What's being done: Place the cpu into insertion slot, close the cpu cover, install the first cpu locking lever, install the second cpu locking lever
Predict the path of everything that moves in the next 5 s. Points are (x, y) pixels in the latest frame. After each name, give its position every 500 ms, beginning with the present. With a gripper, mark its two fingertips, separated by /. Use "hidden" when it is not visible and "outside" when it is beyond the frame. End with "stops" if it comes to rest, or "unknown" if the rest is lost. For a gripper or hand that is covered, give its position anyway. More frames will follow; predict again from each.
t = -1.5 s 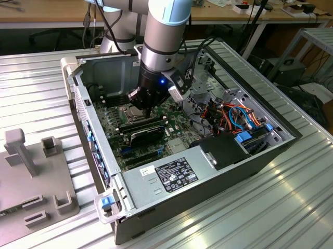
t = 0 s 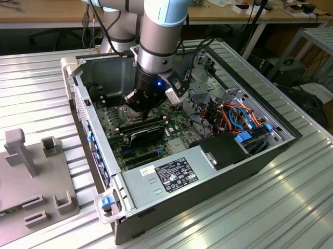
metal cpu locking lever: (141, 115) (140, 116) (139, 118) (138, 119) (137, 120) stops
gripper: (144, 120)/(144, 120) (141, 121)/(140, 121) (136, 122)/(136, 122) (132, 124)/(132, 124) (130, 124)/(130, 124) (130, 124)/(129, 124) stops

